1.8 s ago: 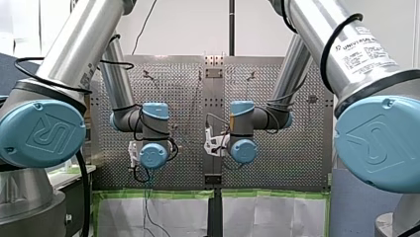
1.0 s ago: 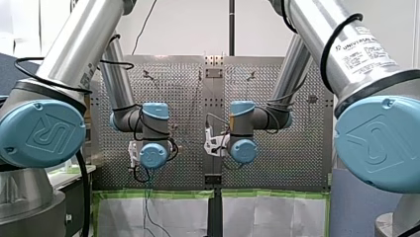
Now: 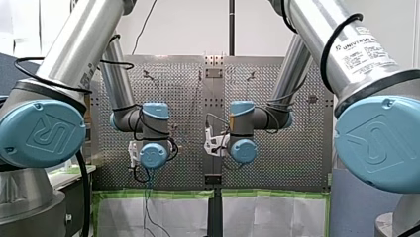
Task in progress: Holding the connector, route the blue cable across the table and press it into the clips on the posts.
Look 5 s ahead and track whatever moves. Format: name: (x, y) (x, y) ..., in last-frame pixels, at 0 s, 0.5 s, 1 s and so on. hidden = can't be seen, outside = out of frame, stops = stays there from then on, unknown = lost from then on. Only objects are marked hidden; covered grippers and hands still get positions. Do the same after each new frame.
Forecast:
blue cable with connector: (151, 174) (151, 175) (150, 175) (150, 175) (146, 173) (142, 171) (141, 165) (137, 158) (129, 151) (125, 144) (126, 140)
robot's left gripper: (171, 143) (171, 143) (169, 147) (169, 147) (169, 147) (163, 140) (155, 121) (146, 100) (139, 88) (144, 74) (142, 81)
robot's right gripper: (224, 141) (224, 141) (224, 141) (224, 145) (228, 154) (223, 145) (212, 117) (203, 105) (196, 106) (192, 95) (189, 85)

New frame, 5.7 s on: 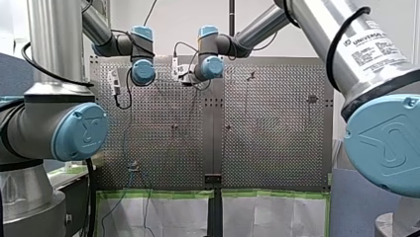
robot's left gripper: (141, 78) (140, 72) (139, 76) (136, 77) (130, 74) (134, 78) (135, 79) (132, 84) (133, 86) (135, 85) (145, 61)
robot's right gripper: (184, 82) (180, 74) (178, 67) (176, 70) (177, 73) (180, 73) (182, 73) (182, 74) (182, 75) (185, 75) (186, 76)

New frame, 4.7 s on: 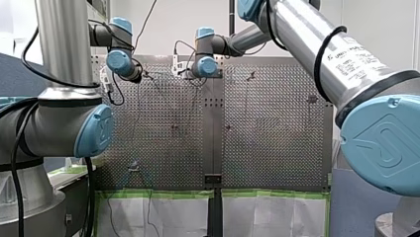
blue cable with connector: (133, 134) (133, 129) (136, 133) (136, 135) (135, 137) (133, 139) (134, 139) (135, 143) (143, 154) (155, 162) (156, 166)
robot's left gripper: (139, 75) (150, 61) (158, 69) (161, 70) (162, 79) (159, 80) (160, 80) (157, 82) (160, 106) (162, 120) (164, 134)
robot's right gripper: (185, 75) (186, 76) (187, 76) (186, 76) (186, 76) (186, 76) (185, 80) (187, 94) (192, 107) (194, 117) (194, 123)

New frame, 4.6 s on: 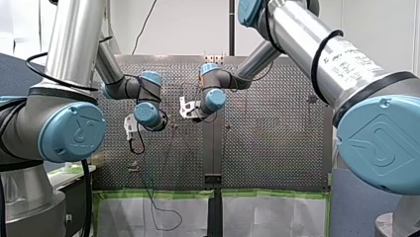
robot's left gripper: (162, 124) (167, 132) (164, 127) (163, 127) (163, 123) (164, 130) (162, 124) (156, 131) (160, 127) (165, 123) (183, 115)
robot's right gripper: (194, 119) (195, 123) (198, 128) (201, 127) (205, 125) (206, 124) stops

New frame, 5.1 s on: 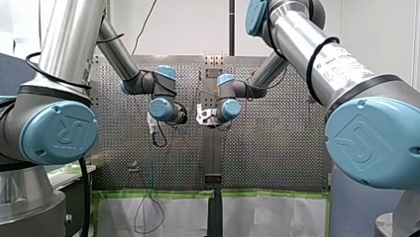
blue cable with connector: (156, 158) (158, 158) (157, 158) (157, 158) (158, 158) (157, 158) (157, 156) (156, 154) (156, 150) (160, 141) (162, 133)
robot's left gripper: (186, 116) (190, 122) (192, 124) (193, 121) (193, 128) (191, 130) (192, 131) (186, 123) (187, 107) (187, 90) (186, 72)
robot's right gripper: (209, 125) (210, 122) (209, 122) (210, 122) (209, 122) (209, 122) (209, 122) (211, 110) (213, 105) (215, 88) (217, 68)

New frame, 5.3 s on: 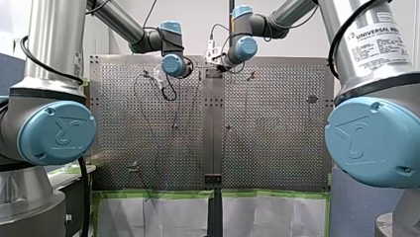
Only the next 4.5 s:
robot's left gripper: (189, 69) (192, 79) (192, 74) (191, 80) (189, 77) (188, 79) (187, 84) (190, 83) (189, 79) (198, 60)
robot's right gripper: (218, 68) (222, 69) (222, 74) (225, 71) (230, 75) (231, 75) (231, 75) (231, 73) (232, 71) (233, 70)

